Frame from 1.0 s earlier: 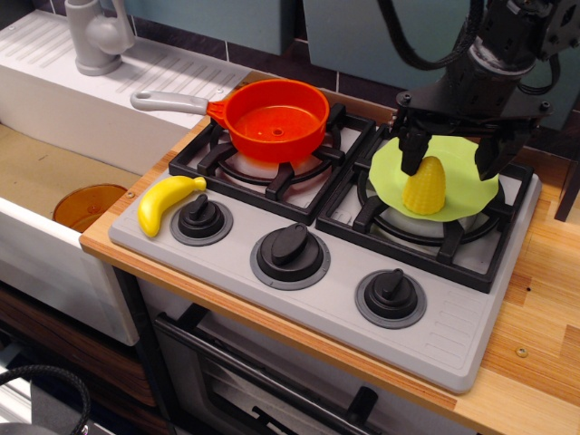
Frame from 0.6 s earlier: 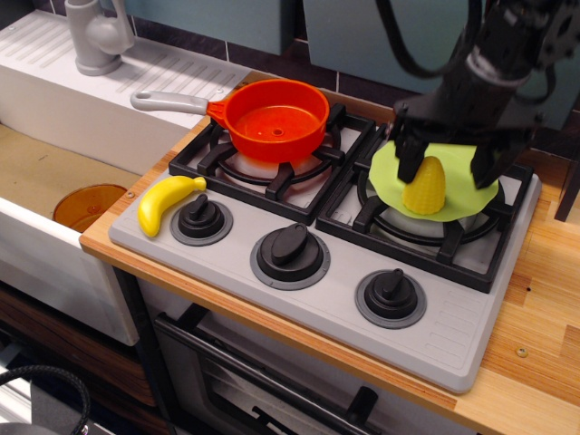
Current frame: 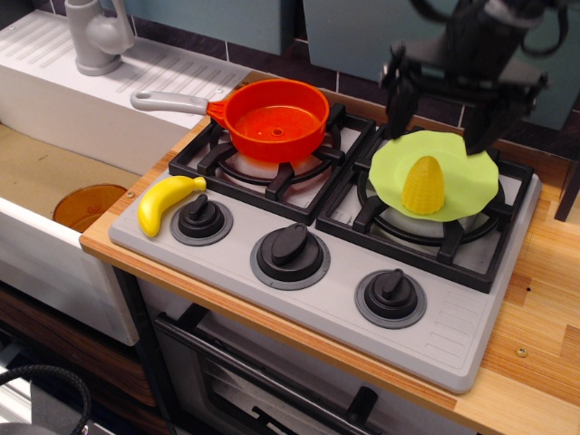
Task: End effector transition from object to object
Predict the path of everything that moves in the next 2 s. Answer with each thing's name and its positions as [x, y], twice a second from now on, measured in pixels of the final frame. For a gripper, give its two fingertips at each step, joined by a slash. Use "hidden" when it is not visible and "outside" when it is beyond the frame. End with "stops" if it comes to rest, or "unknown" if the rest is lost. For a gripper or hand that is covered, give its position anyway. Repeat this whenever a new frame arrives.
black robot gripper: [392, 137]/[472, 153] [330, 72]/[413, 92] [237, 43]/[315, 65] [179, 99]/[250, 117] [156, 141]/[224, 160]

